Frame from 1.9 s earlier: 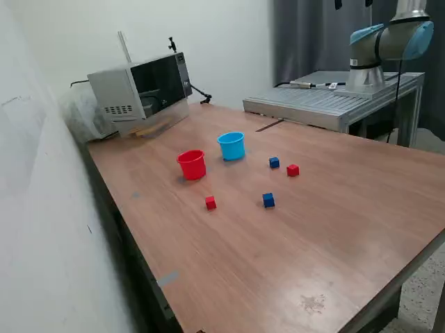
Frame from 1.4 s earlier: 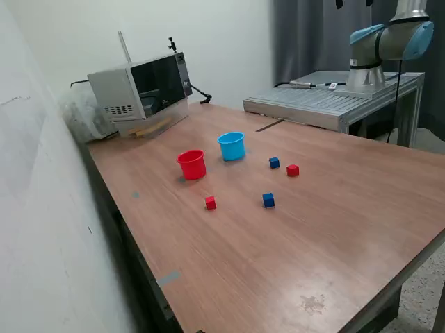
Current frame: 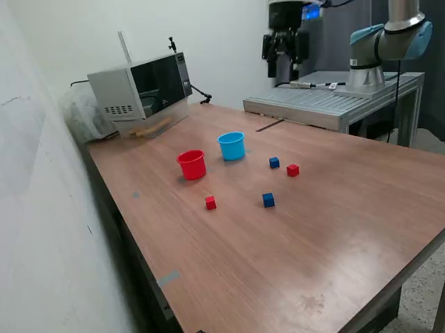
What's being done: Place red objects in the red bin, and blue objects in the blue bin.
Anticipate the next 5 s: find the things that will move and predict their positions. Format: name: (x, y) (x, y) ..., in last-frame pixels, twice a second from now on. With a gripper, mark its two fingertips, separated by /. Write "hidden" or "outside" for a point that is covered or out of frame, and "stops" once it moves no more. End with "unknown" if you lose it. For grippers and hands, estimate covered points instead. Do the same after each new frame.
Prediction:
blue cube: (274, 162) (274, 162) (274, 162) (274, 162) (274, 162) (274, 162) (274, 162) (274, 162) (271, 162) (254, 137) (236, 127)
gripper: (272, 79)/(292, 81) (253, 130)/(261, 139) (261, 138)/(270, 148) (263, 139)/(272, 149) (267, 143)/(278, 153) (269, 147)/(281, 158) (270, 150)/(282, 160) (271, 155)/(284, 166) (272, 164)/(272, 164) (259, 140)/(259, 140) (231, 127)/(231, 127)

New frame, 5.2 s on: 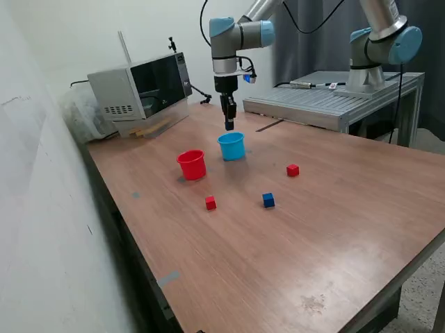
red cube: (293, 170) (293, 170) (293, 170) (293, 170) (293, 170) (293, 170) (293, 170) (293, 170) (273, 160) (239, 142) (206, 124)
gripper: (230, 128)/(230, 128) (231, 130)/(231, 130) (238, 104)/(249, 110) (270, 109)/(296, 111) (276, 140)/(302, 144) (283, 149)/(306, 155) (285, 157)/(308, 163) (297, 170)/(297, 170) (291, 171)/(291, 171) (256, 137)/(256, 137) (205, 119)/(205, 119)

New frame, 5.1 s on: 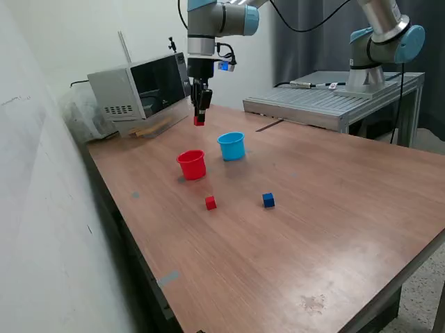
red cube: (199, 121) (189, 133) hidden hidden hidden hidden hidden hidden hidden hidden hidden
red cube: (211, 203) (211, 203) (211, 203) (211, 203) (211, 203) (211, 203) (211, 203) (211, 203) (208, 200) (201, 169) (187, 142)
gripper: (200, 121)/(200, 121) (189, 134)/(189, 134) (185, 128)/(192, 136) (214, 118)/(228, 123) (224, 134)/(237, 142) (208, 165)/(216, 177) (210, 185)/(216, 199) (210, 190)/(215, 205) (209, 201)/(209, 201) (202, 173)/(202, 173) (184, 134)/(184, 134)

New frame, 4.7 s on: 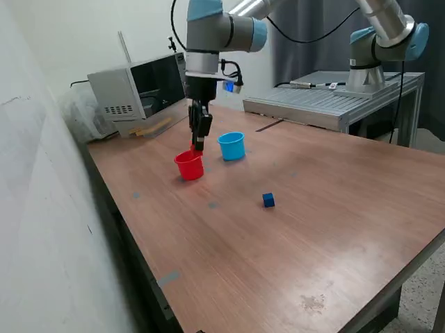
red cube: (197, 150) (181, 137) (180, 142) (182, 148) hidden hidden hidden hidden hidden hidden hidden
gripper: (197, 151)/(197, 151) (178, 132)/(178, 132) (180, 145)/(180, 145) (182, 148)/(182, 148) (183, 123)/(185, 131) (231, 83)/(243, 86) (284, 78)/(305, 80) (267, 132)/(281, 145) (259, 170)/(269, 188) (261, 176)/(271, 195) (265, 183)/(275, 202)

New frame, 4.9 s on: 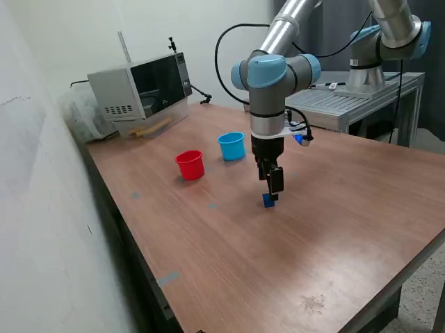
blue cube: (268, 200) (268, 200) (263, 198) (254, 165) (245, 147) (236, 129) (232, 127) hidden hidden hidden hidden
gripper: (264, 181)/(274, 201) (270, 194)/(275, 203) (263, 197)/(263, 197) (253, 163)/(253, 163) (233, 110)/(233, 110) (230, 115)/(230, 115) (230, 128)/(230, 128) (230, 130)/(230, 130) (232, 106)/(237, 114) (266, 32)/(281, 34) outside

